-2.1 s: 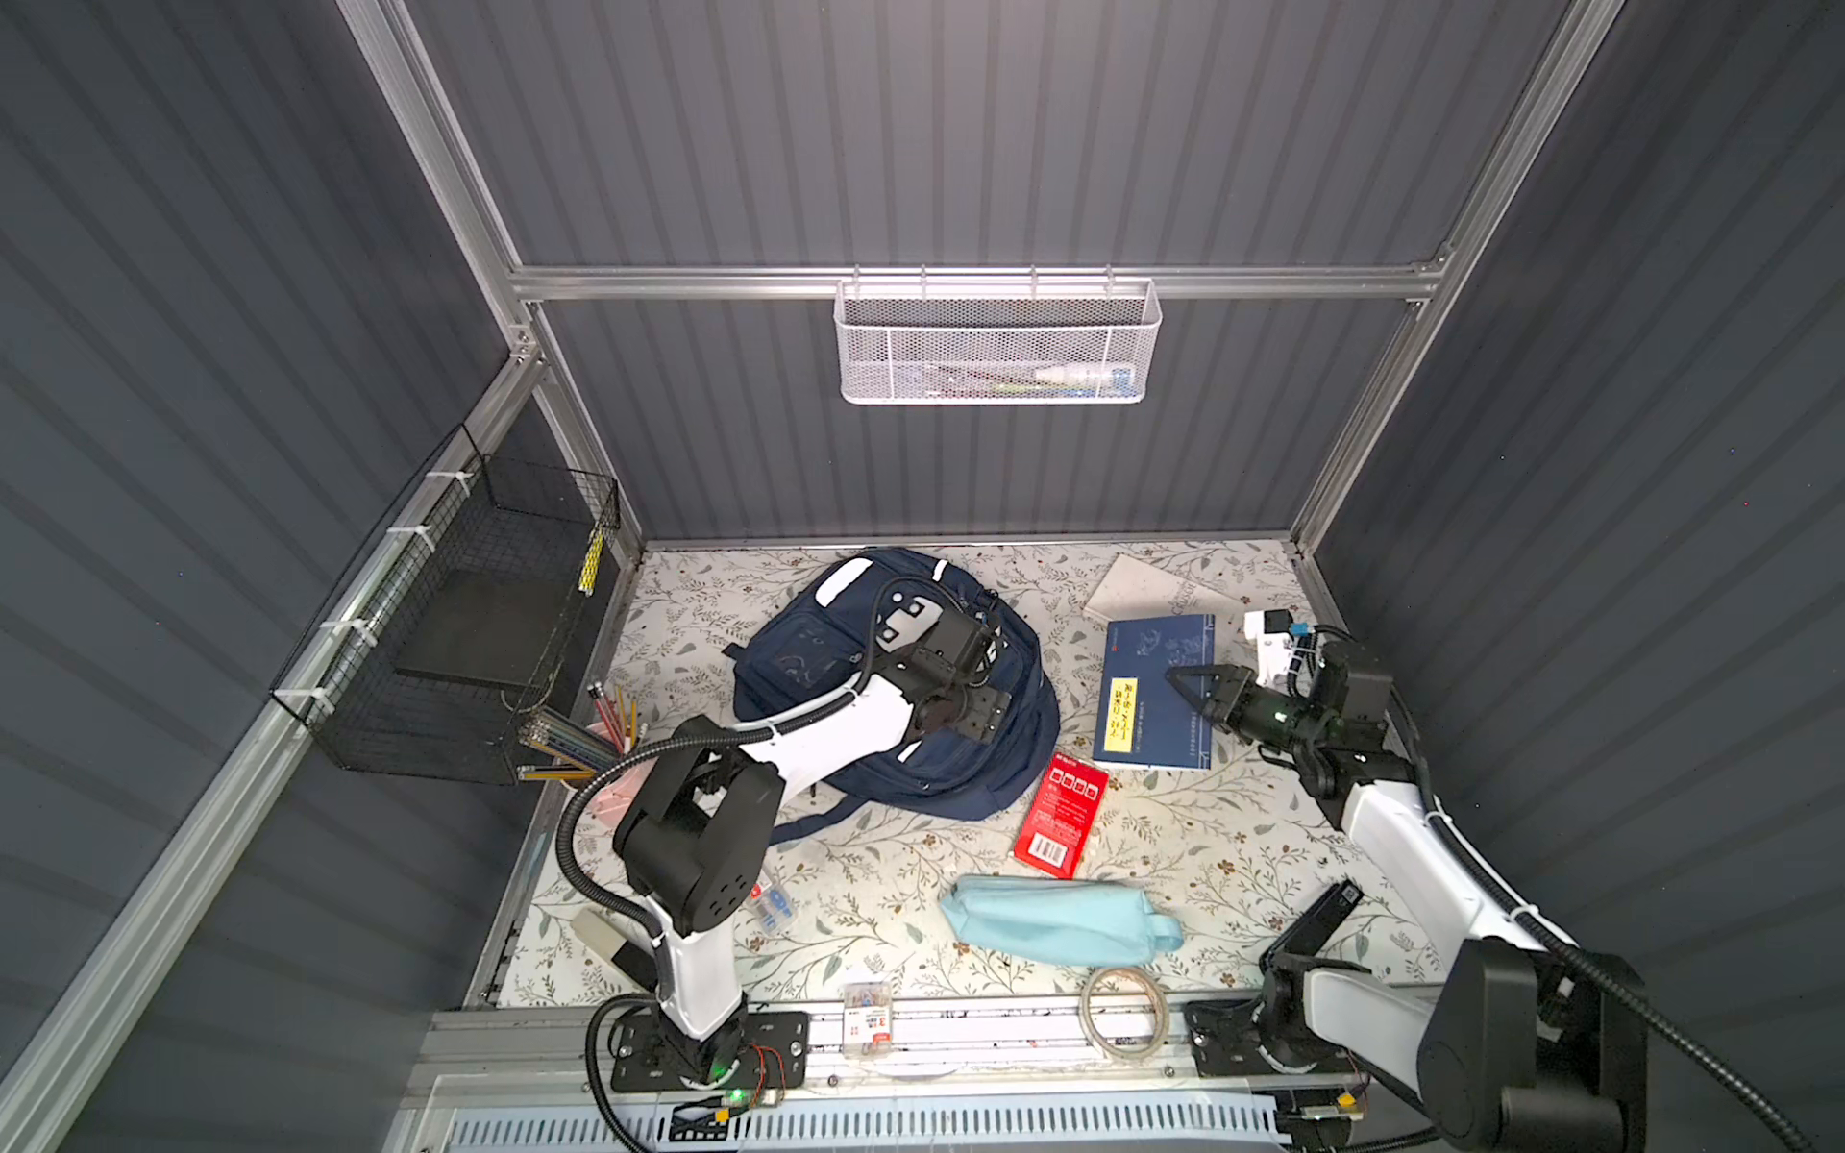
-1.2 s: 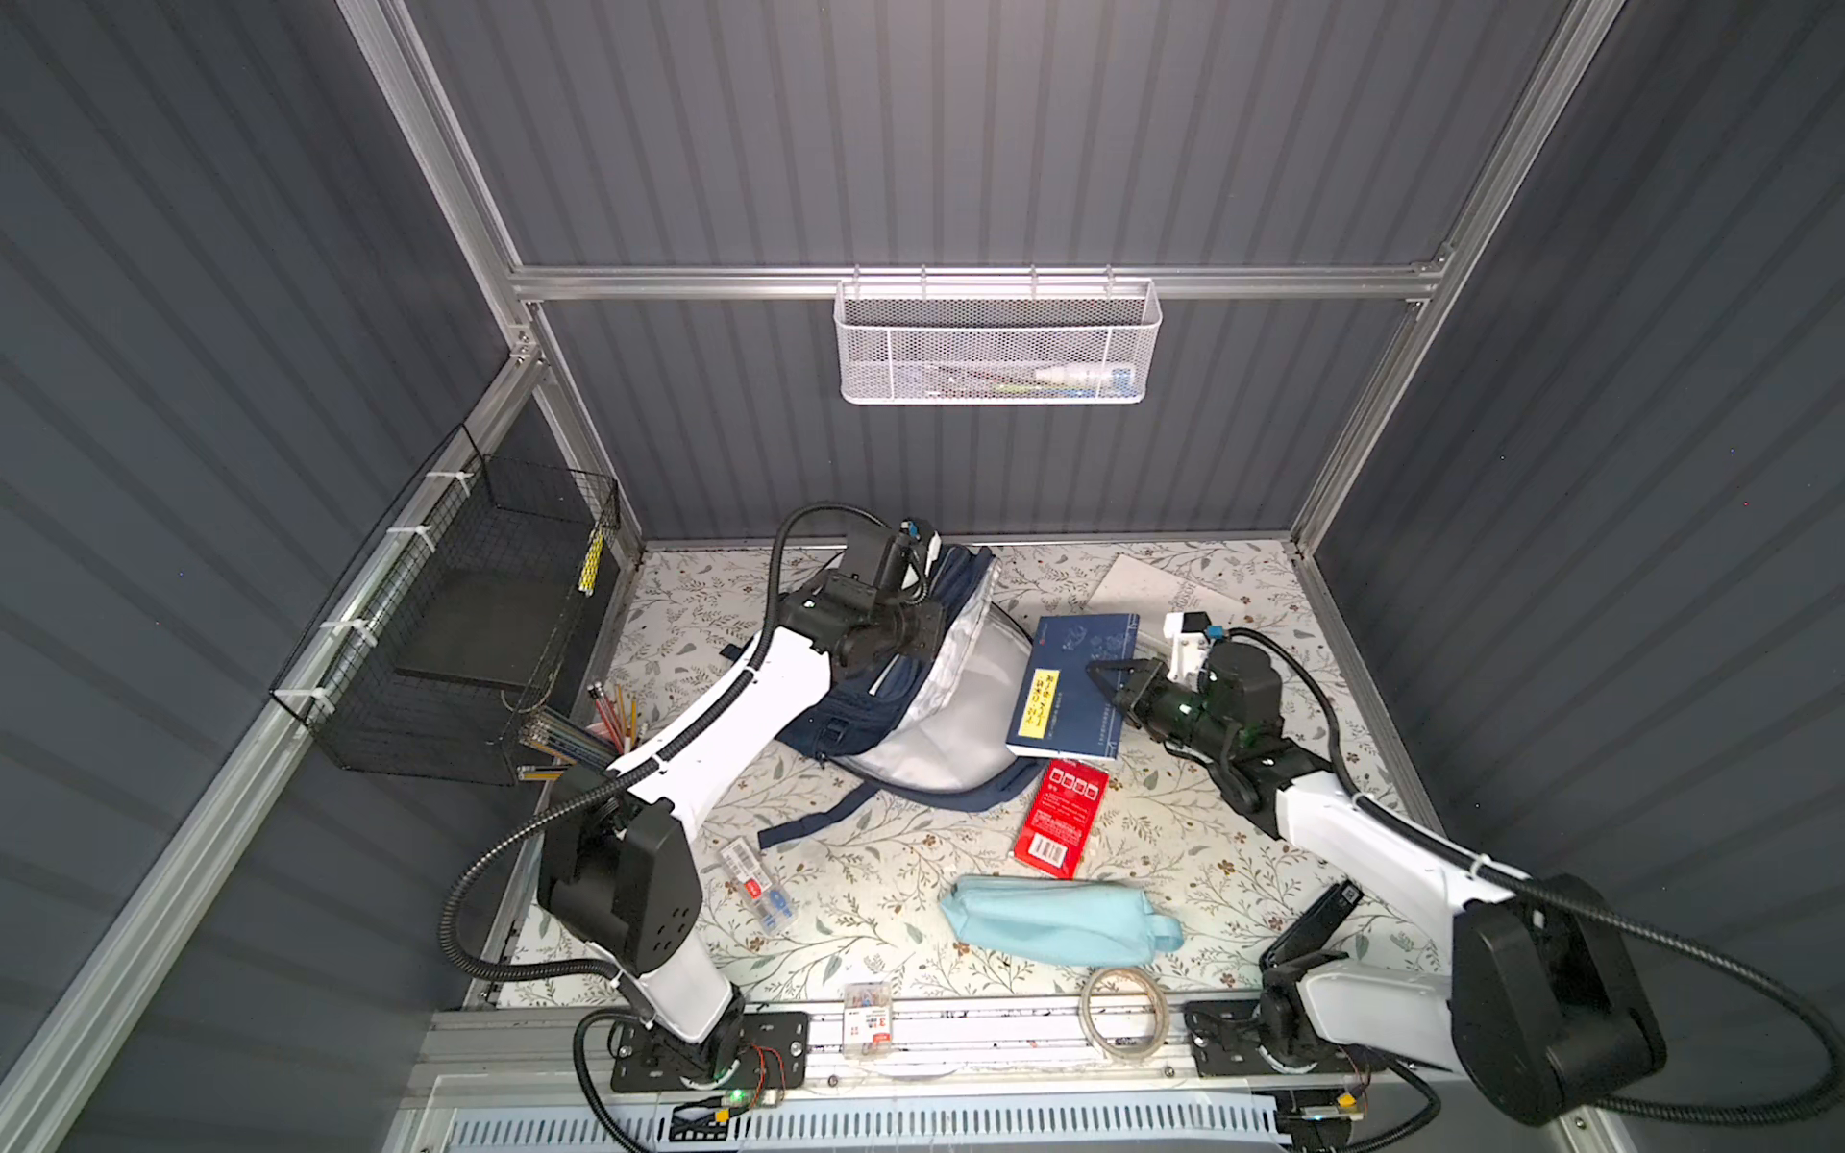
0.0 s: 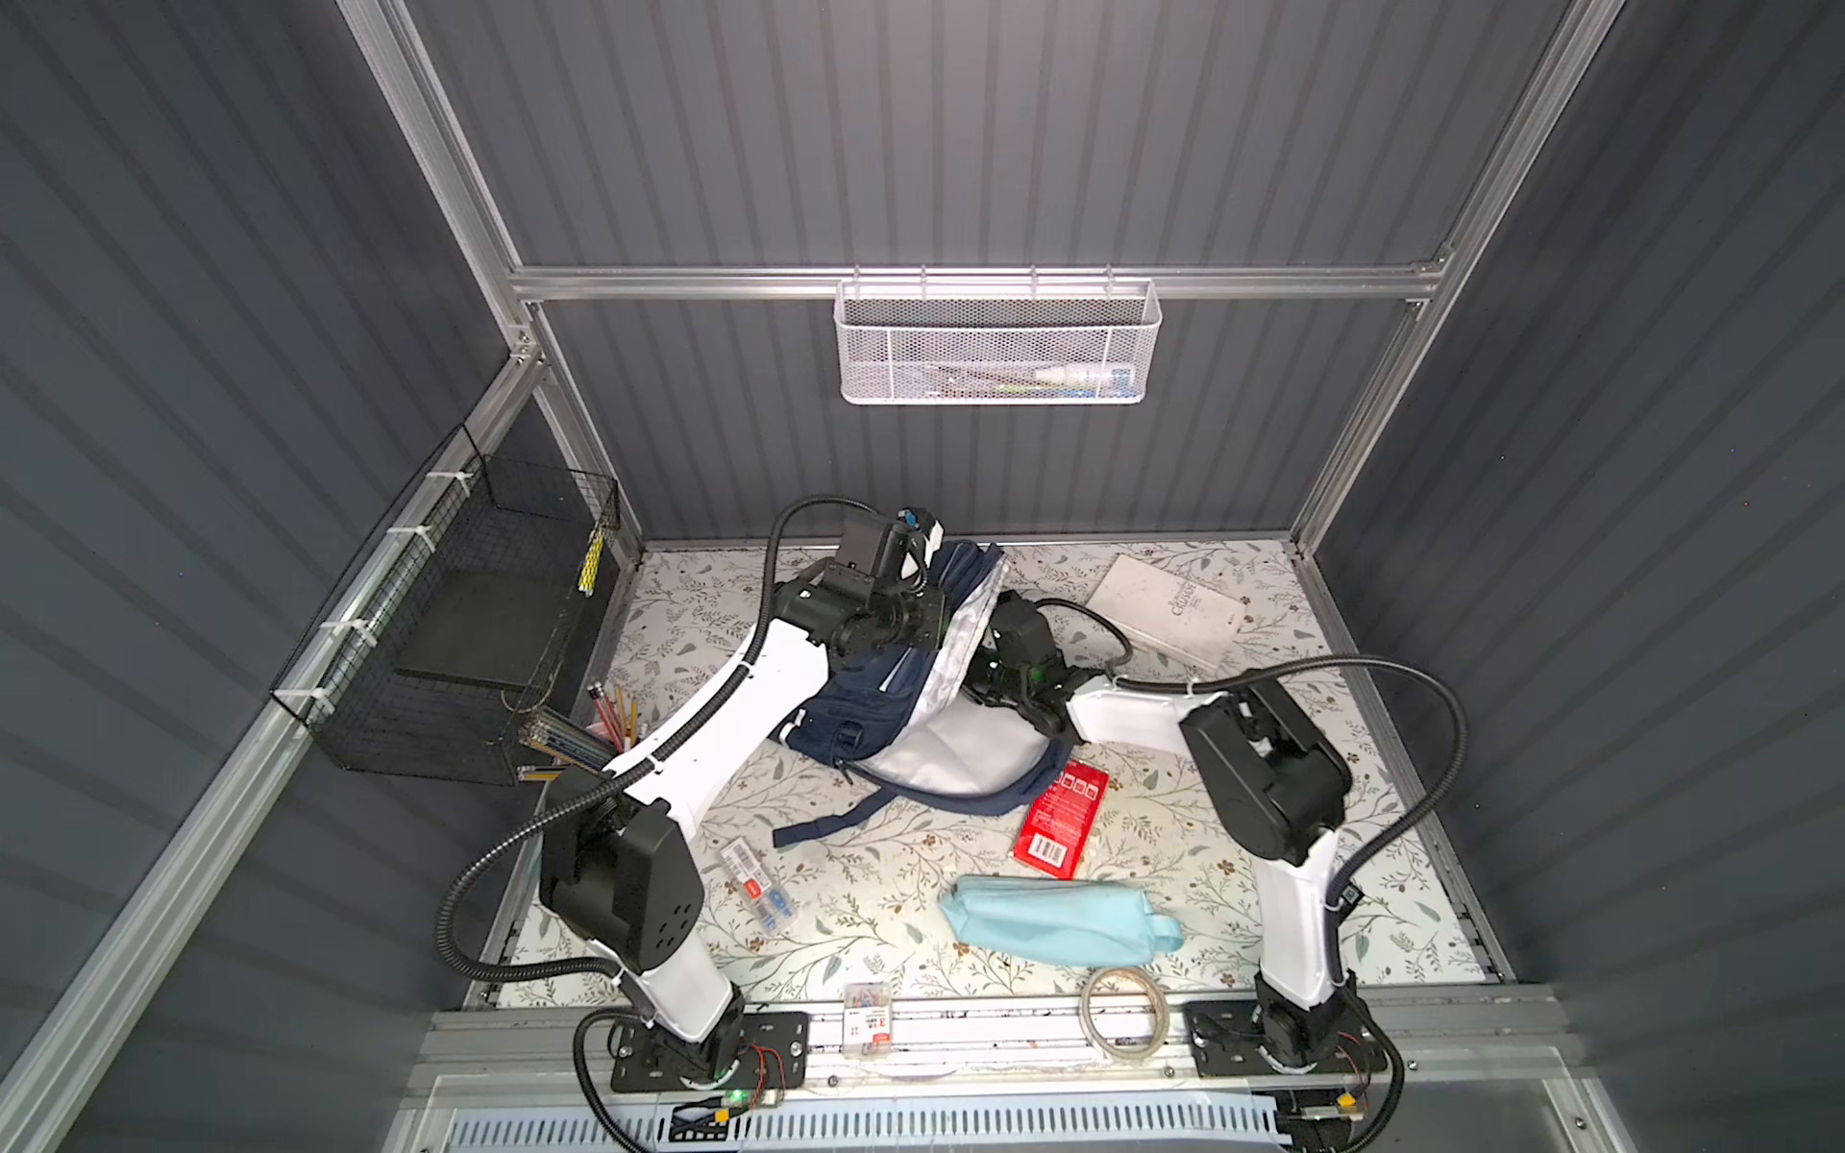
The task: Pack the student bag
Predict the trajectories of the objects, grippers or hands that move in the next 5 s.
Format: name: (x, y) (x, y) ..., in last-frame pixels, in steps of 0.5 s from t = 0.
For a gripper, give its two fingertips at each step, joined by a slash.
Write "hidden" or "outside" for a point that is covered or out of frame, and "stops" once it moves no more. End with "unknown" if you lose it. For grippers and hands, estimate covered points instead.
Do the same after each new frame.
robot's left gripper: (941, 611)/(943, 612) (949, 628)/(986, 634) (1046, 614)/(1104, 628) (1083, 615)/(1133, 630) (1081, 595)/(1131, 610) (1071, 591)/(1118, 599) (1073, 592)/(1119, 599) (1077, 608)/(1119, 611) (1088, 626)/(1126, 628) (1087, 638)/(1128, 639) (1082, 607)/(1128, 604)
robot's right gripper: (920, 645)/(940, 662) (1093, 629)/(1129, 649) (1202, 610)/(1241, 648) (1203, 610)/(1231, 649) (1191, 643)/(1222, 667) (1202, 660)/(1217, 671) (1192, 651)/(1209, 663) (1227, 561)/(1264, 593) (1219, 552)/(1247, 584) (1199, 570)/(1220, 602) (1161, 649)/(1187, 675)

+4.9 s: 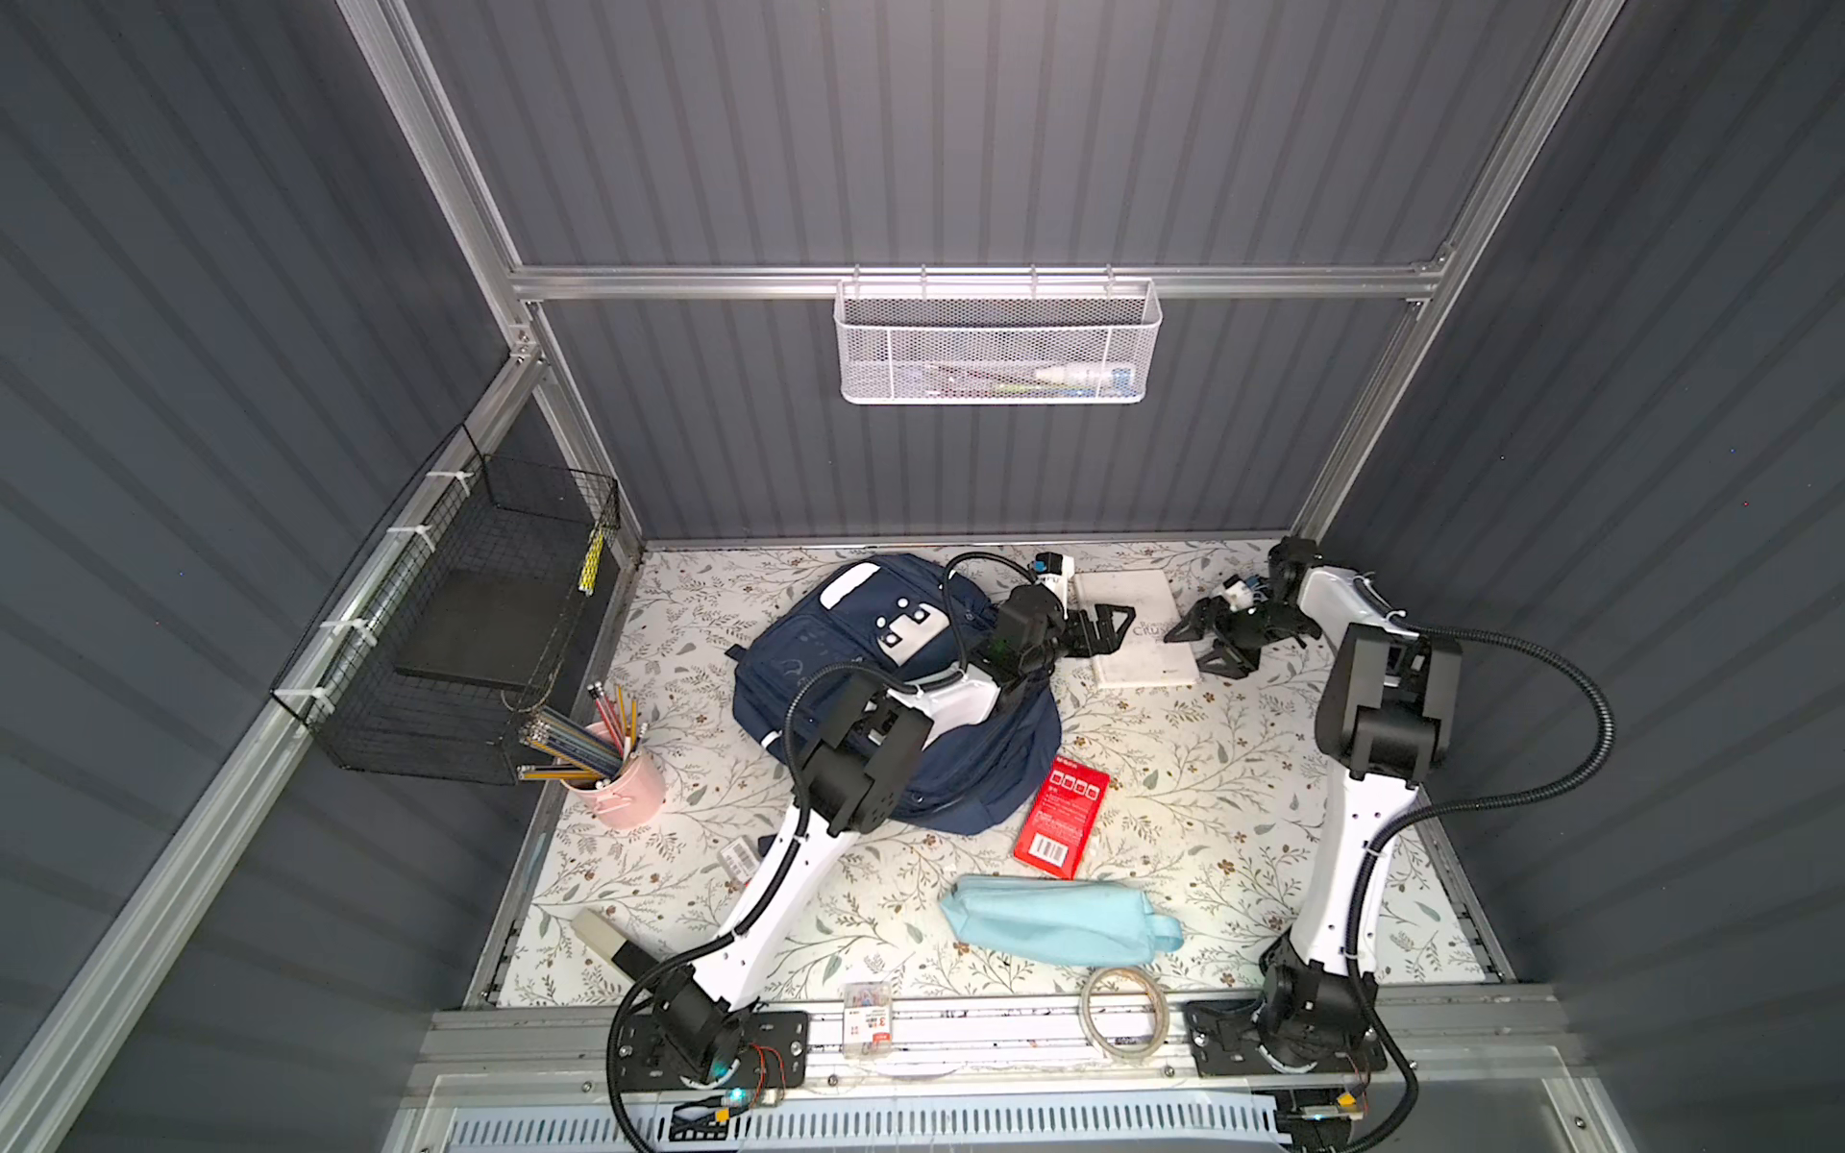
white book: (1136, 628) (1133, 634) (1131, 640) (1140, 659) (1156, 686) (1154, 677) (1152, 671) (1155, 684) (1156, 702) (1154, 713) (1084, 718)
robot's left gripper: (1083, 611)/(1129, 609) (1075, 618)/(1119, 610) (1085, 624)/(1111, 613) (1112, 647)/(1116, 646) (1126, 657)/(1131, 655) (1125, 645)/(1130, 642) (1099, 654)/(1106, 650) (1011, 617)/(1073, 614) (948, 679)/(1001, 712) (941, 723)/(973, 749) (945, 644)/(946, 644)
robot's right gripper: (1166, 638)/(1191, 664) (1172, 628)/(1195, 653) (1164, 642)/(1175, 656) (1174, 697)/(1181, 709) (1184, 689)/(1202, 720) (1187, 668)/(1194, 702) (1187, 670)/(1186, 674) (1191, 676)/(1192, 680) (1194, 699)/(1196, 703) (1193, 703)/(1196, 708) (1143, 720)/(1145, 724)

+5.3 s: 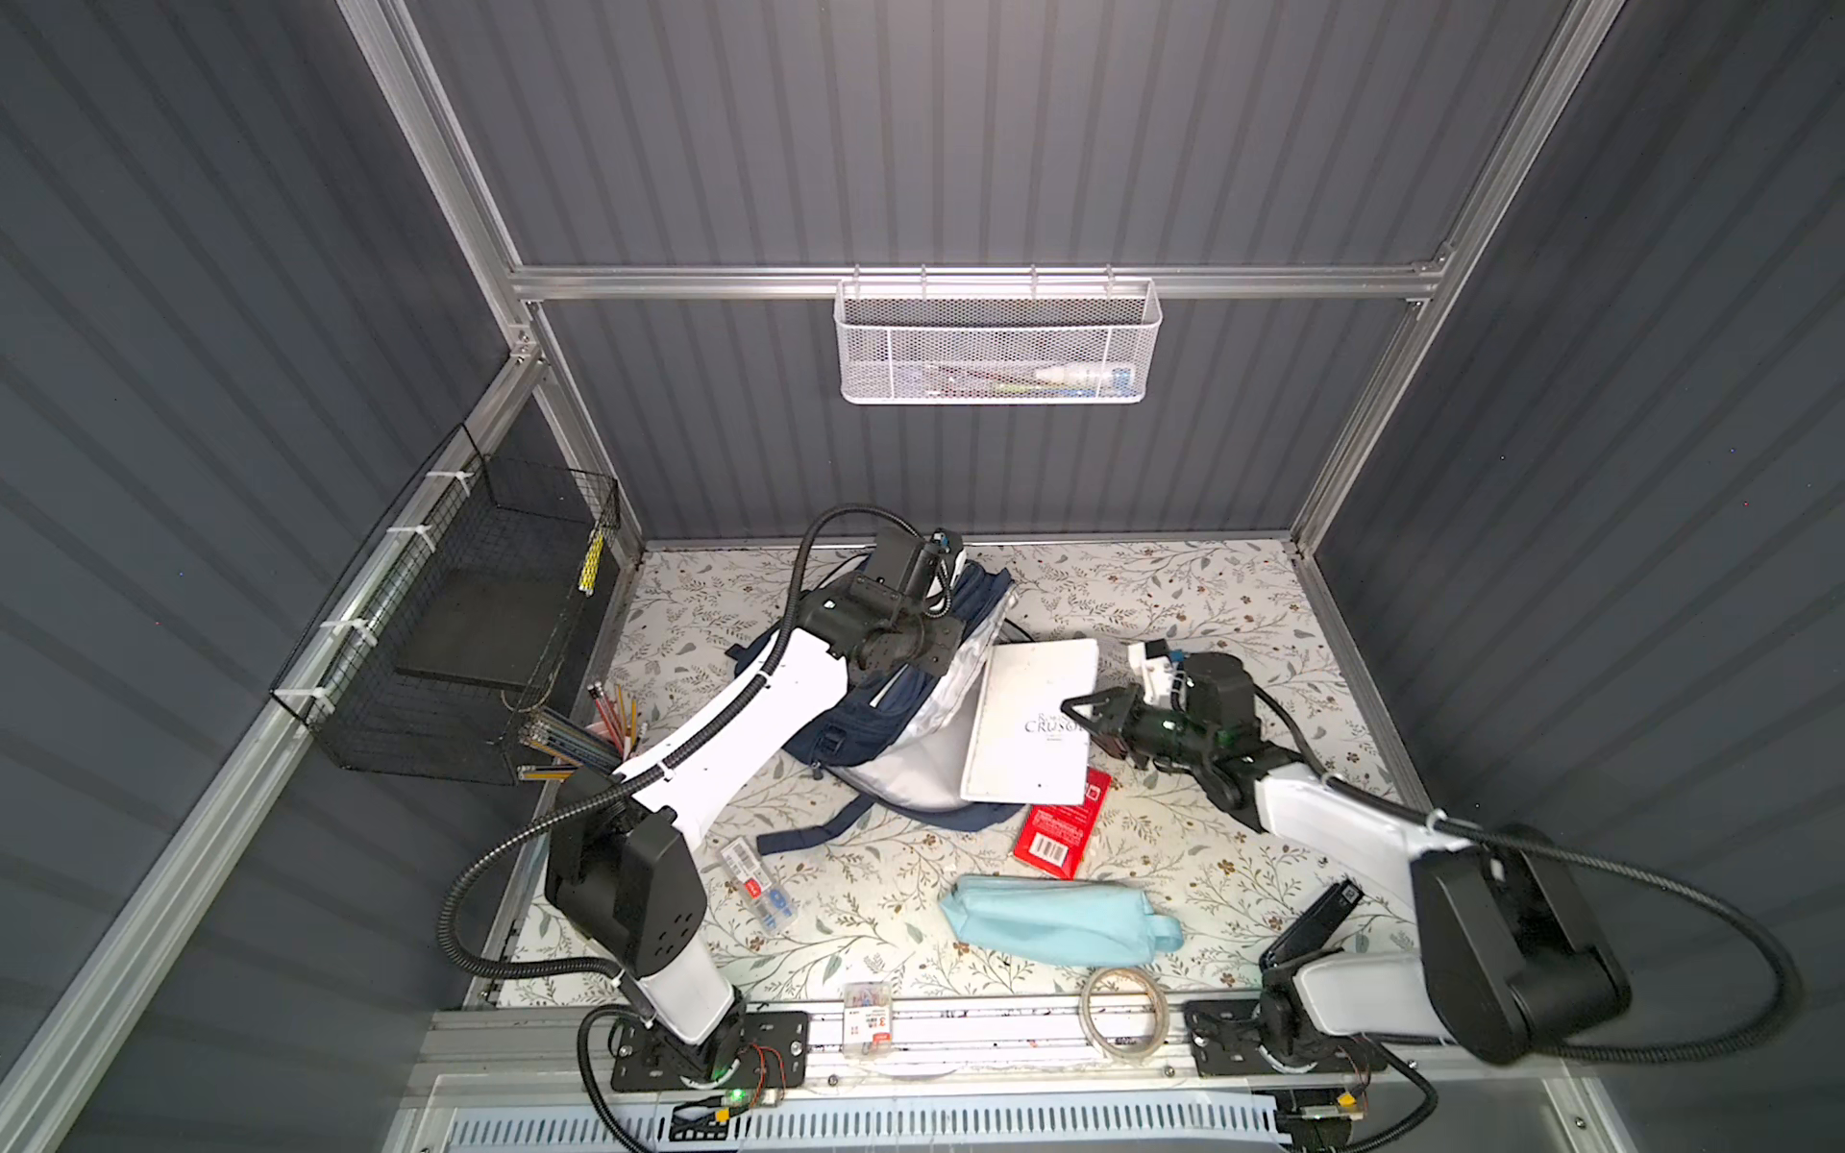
robot's left gripper: (940, 630)/(941, 631) (949, 624)/(950, 625) (960, 629)/(961, 629) (974, 682)/(998, 685) (861, 669)/(918, 651) (791, 762)/(834, 719) (821, 748)/(823, 745) (856, 741)/(857, 740) stops
robot's right gripper: (1066, 708)/(1069, 713) (953, 652)/(956, 657) (970, 648)/(984, 667) (1082, 659)/(1113, 679) (1053, 722)/(1099, 736) (914, 794)/(962, 788) (875, 812)/(907, 806) (861, 792)/(898, 783) (876, 767)/(893, 761) (880, 765)/(881, 764) (980, 781)/(981, 781)

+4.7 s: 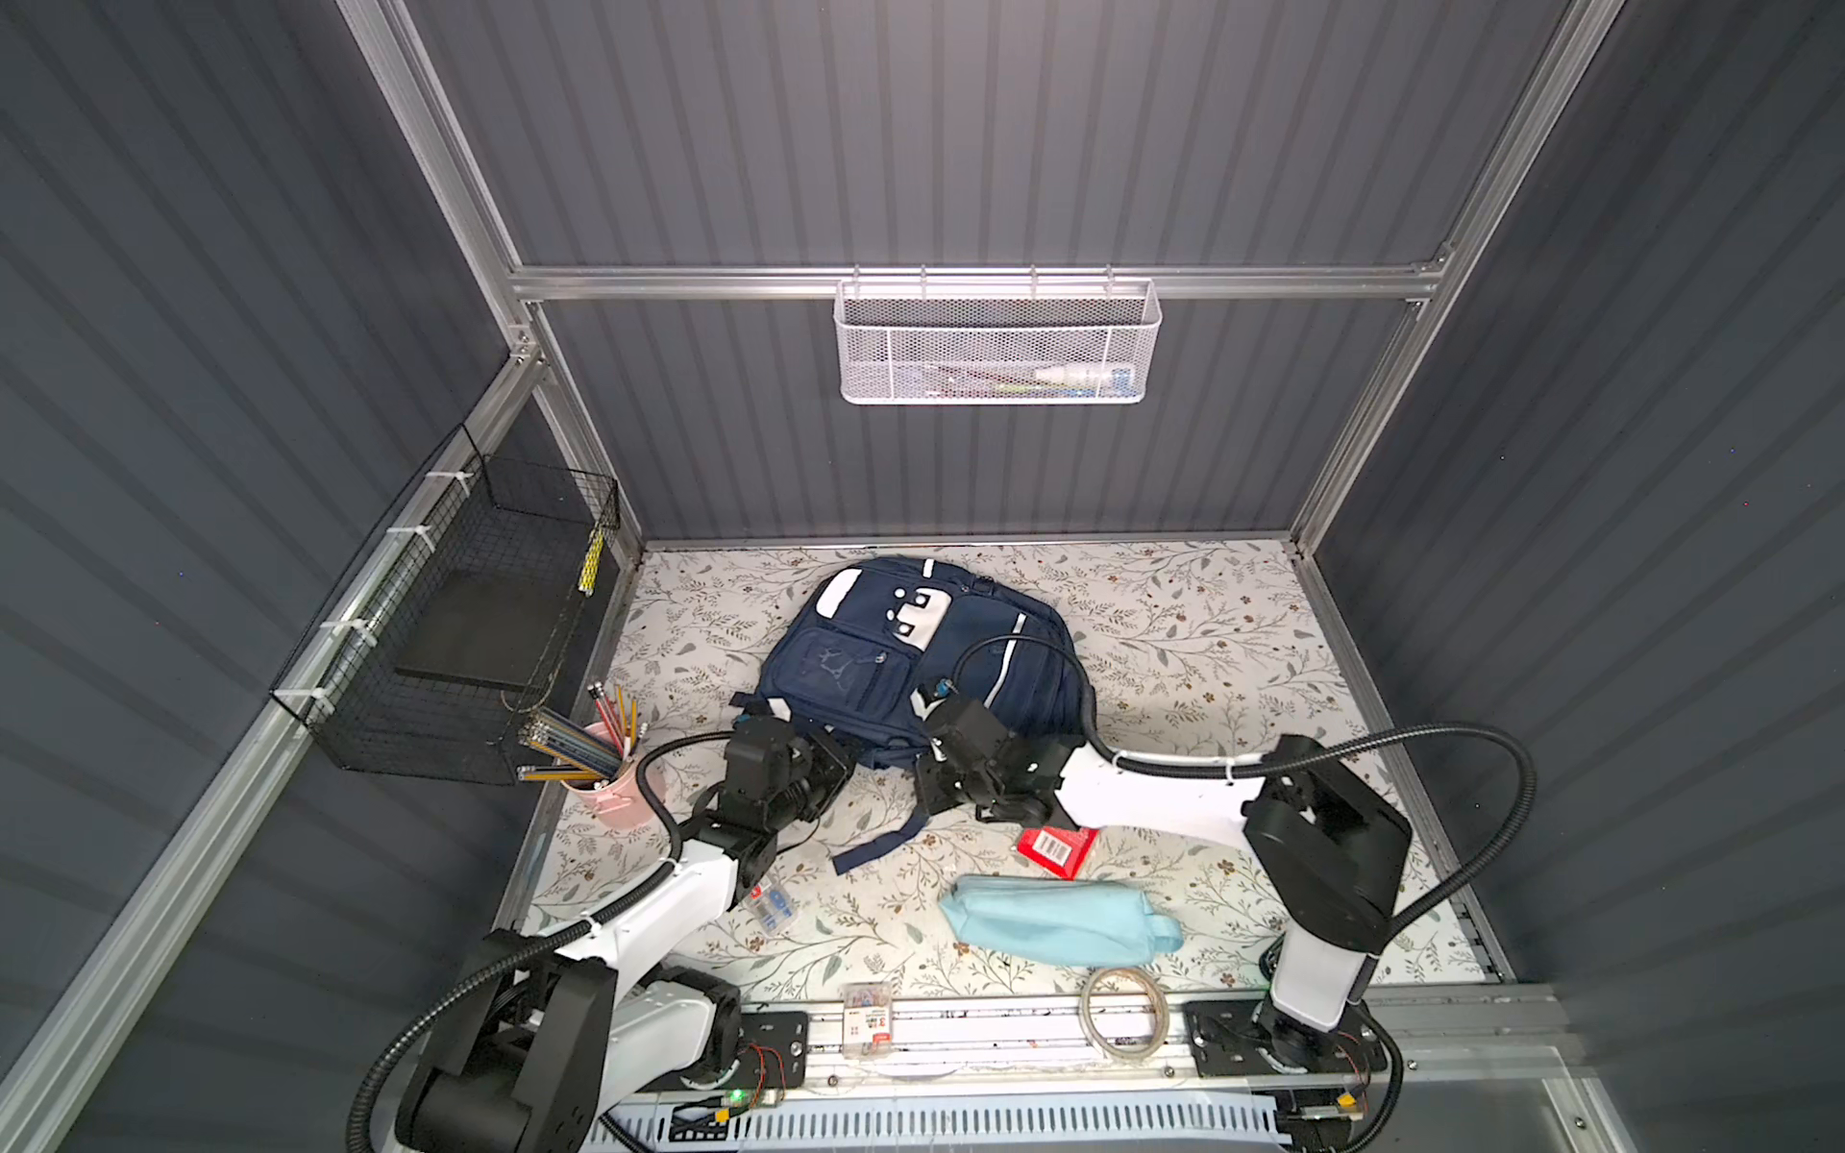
robot's left gripper: (855, 742)/(855, 742) (851, 740)/(851, 740) (839, 709)/(867, 680) (863, 757)/(896, 725) (898, 757)/(899, 756) (880, 765)/(880, 765) (830, 711)/(861, 688) (841, 742)/(877, 702) (861, 774)/(874, 752) stops
robot's right gripper: (915, 769)/(916, 769) (1057, 771)/(1058, 771) (1010, 776)/(1011, 776) (910, 785)/(911, 785) (967, 781)/(968, 780) (1064, 725)/(1065, 725) (1014, 789)/(1015, 789) (896, 773)/(896, 773) (891, 787)/(892, 787) (1024, 755)/(1025, 755) (1043, 753)/(1043, 753)

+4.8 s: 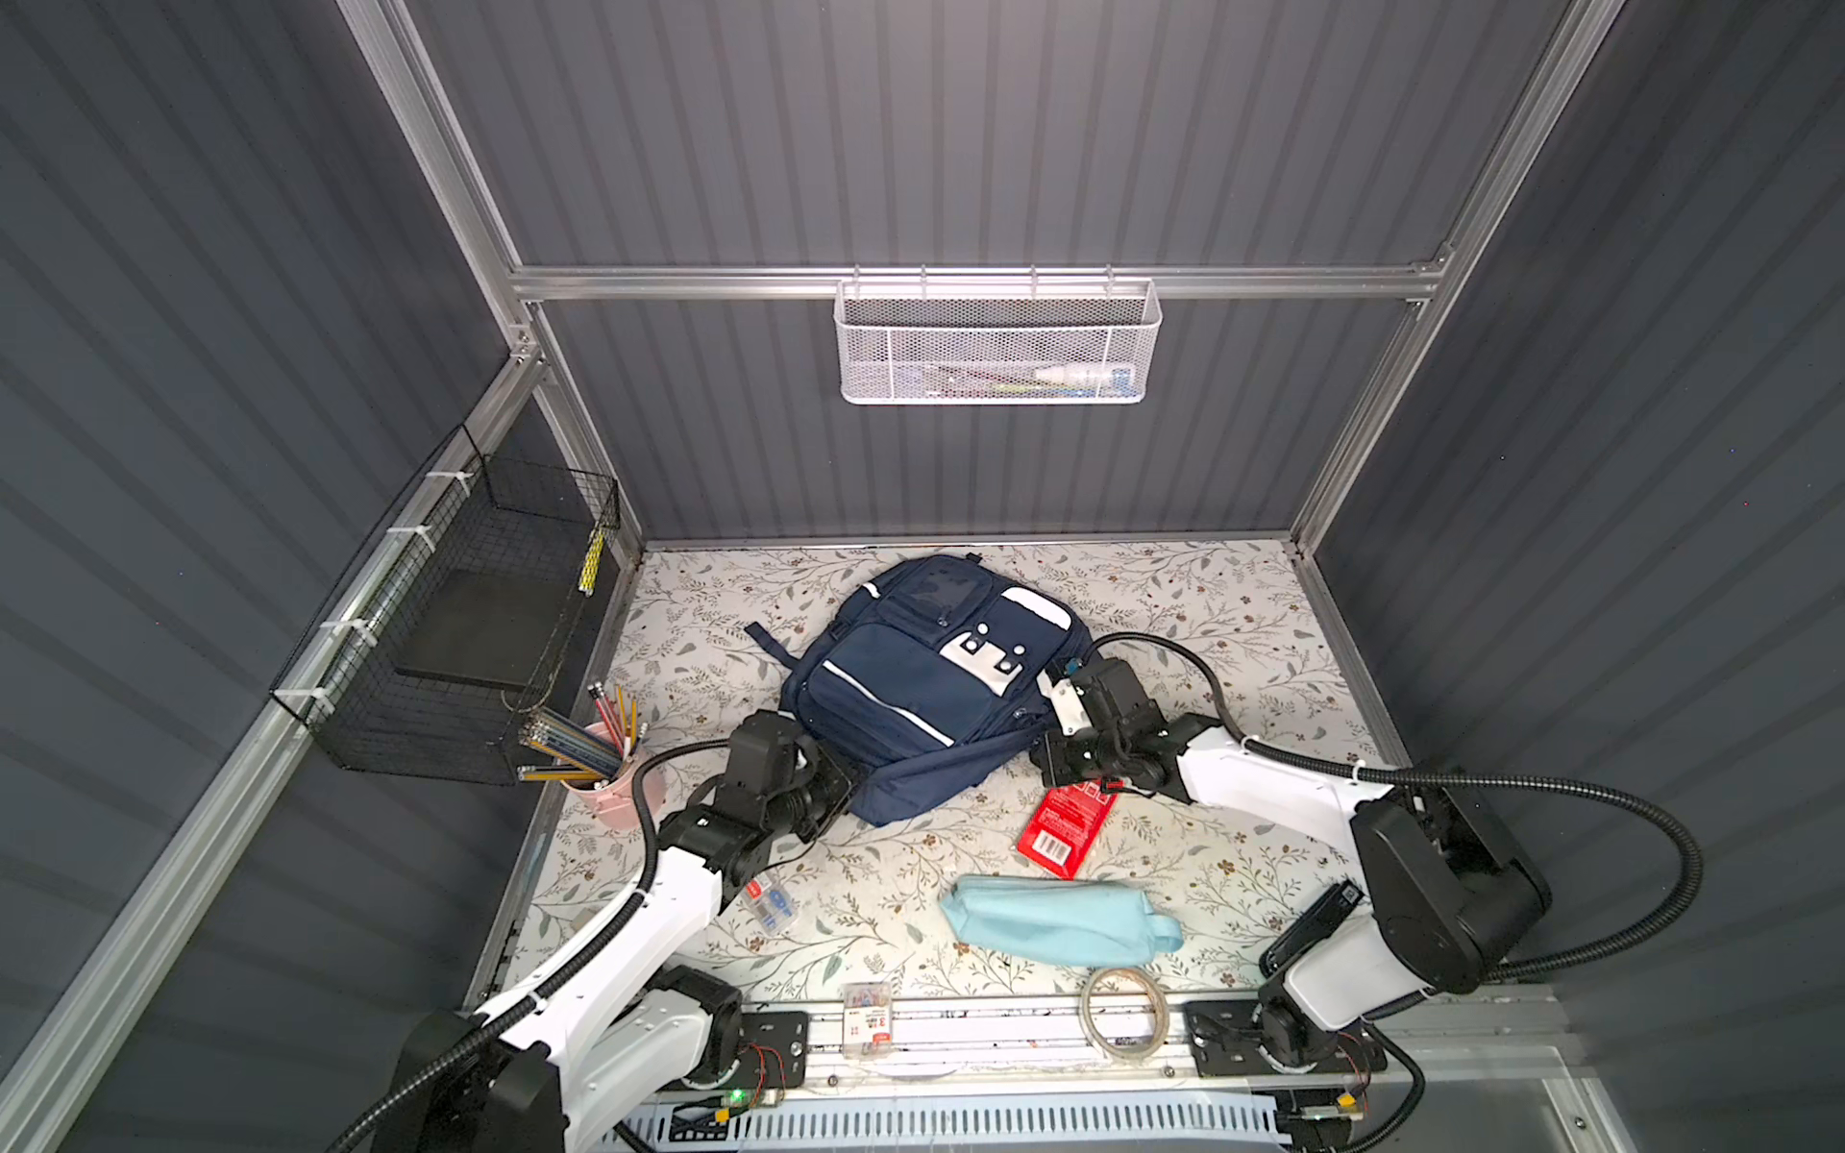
navy blue backpack: (937, 683) (970, 672) (974, 683) (967, 686) (957, 682) (950, 680) (954, 682) (959, 679) (965, 677) (974, 675) (981, 671)
robot's left gripper: (858, 768)/(859, 767) (863, 735)/(864, 734) (779, 714)/(821, 683) (893, 714)/(933, 694) (944, 745)/(979, 731) (952, 759)/(985, 752) (955, 746)/(990, 747) (953, 744)/(954, 744) (856, 713)/(857, 713) (912, 735)/(913, 735) (908, 733)/(909, 733)
robot's right gripper: (1037, 754)/(1038, 754) (1048, 750)/(1048, 750) (972, 797)/(1002, 782) (1053, 712)/(1086, 691) (1029, 762)/(1045, 729) (1012, 727)/(1013, 724) (1004, 734)/(1006, 732) (1008, 732)/(1010, 730) (1022, 719)/(1024, 717) (1021, 725)/(1043, 696) (942, 727)/(951, 709)

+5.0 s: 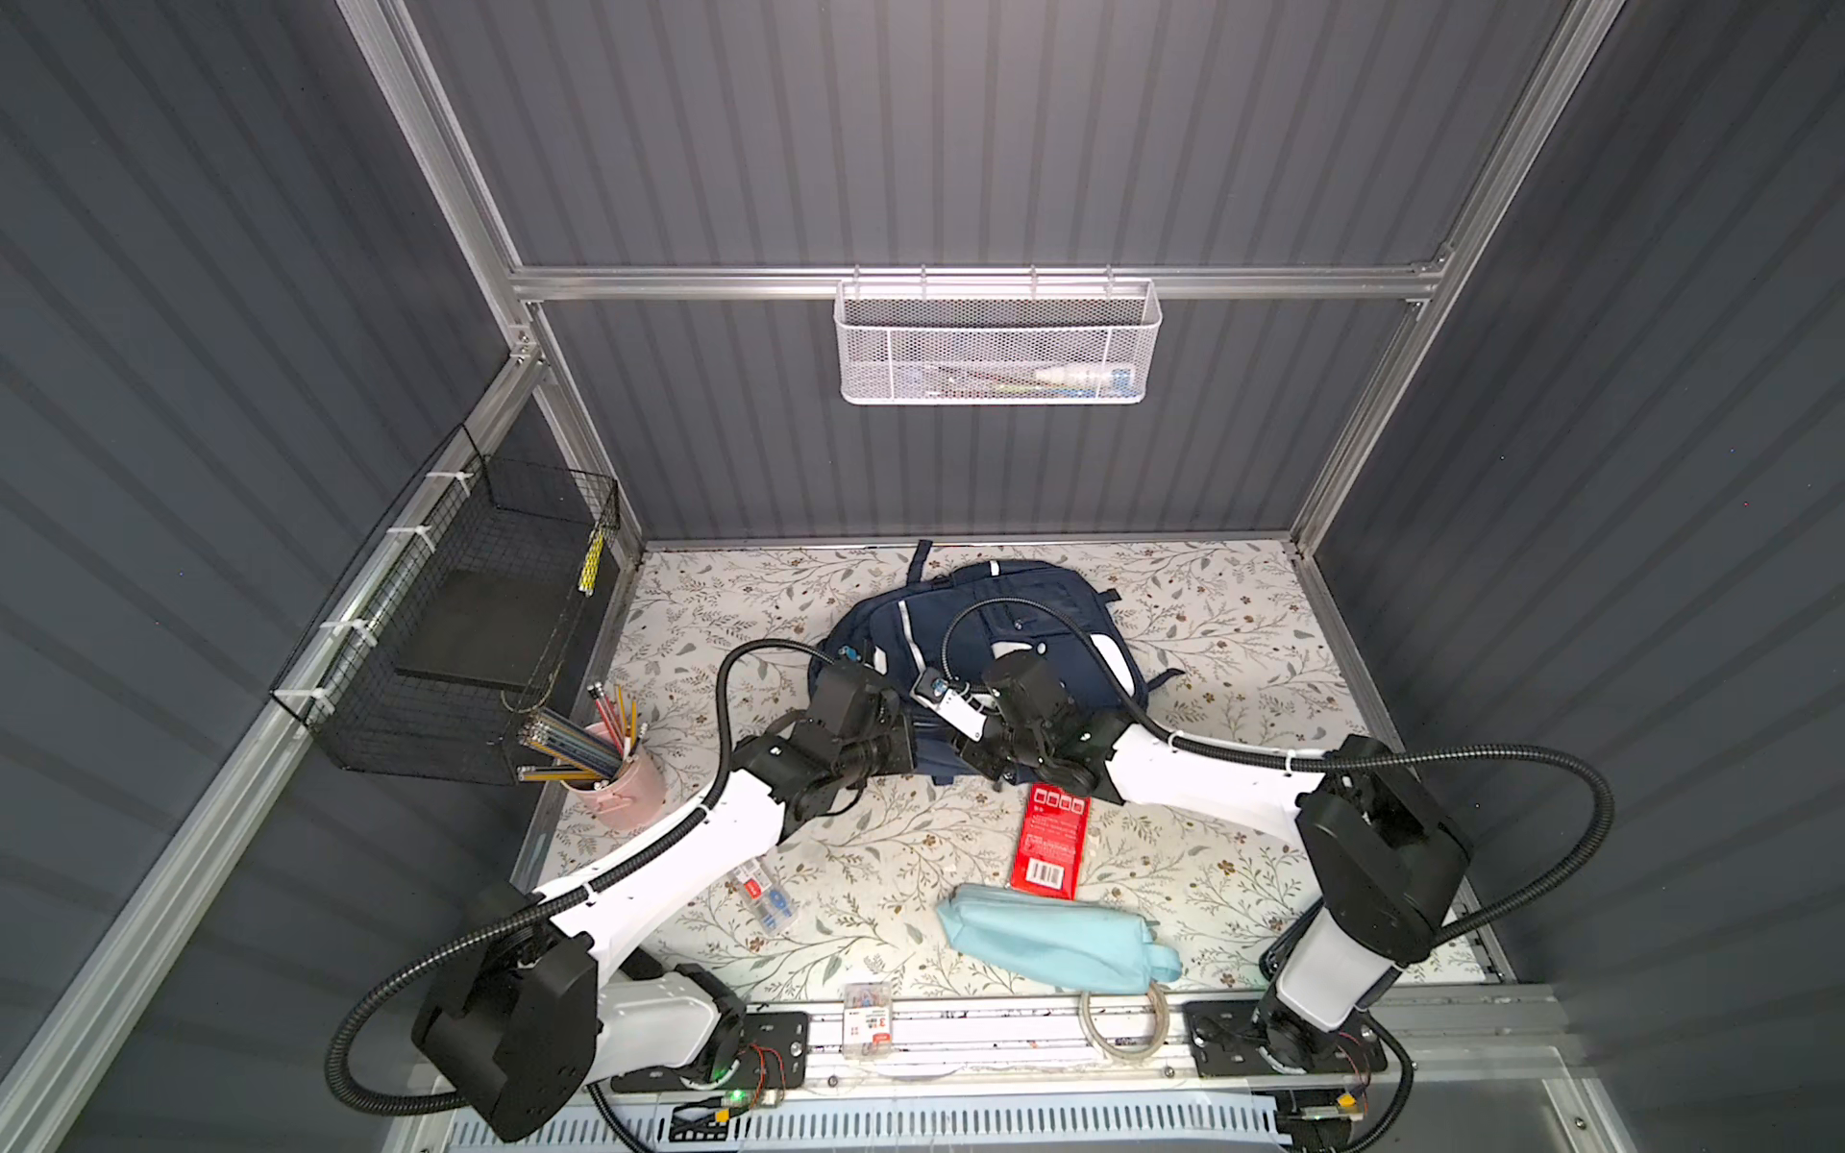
navy blue backpack: (980, 672) (992, 669) (1002, 669) (995, 686) (995, 687) (990, 688) (971, 681) (943, 669) (949, 677) (960, 683) (924, 677)
robot's left gripper: (909, 731)/(910, 731) (859, 722)/(860, 722) (898, 716)/(900, 716) (947, 752)/(949, 752) (946, 747)/(947, 748) (853, 715)/(854, 715) (883, 733)/(883, 733) (928, 737)/(929, 736) (900, 735)/(901, 735) (850, 702)/(851, 702) (852, 734)/(858, 732)
robot's right gripper: (941, 730)/(953, 707) (968, 732)/(969, 731) (1031, 705)/(1035, 699) (987, 745)/(1005, 711) (979, 745)/(980, 743) (996, 733)/(996, 732) (1009, 714)/(1028, 686) (949, 755)/(967, 714) (958, 744)/(959, 743) (992, 732)/(992, 731) (992, 728)/(1003, 704)

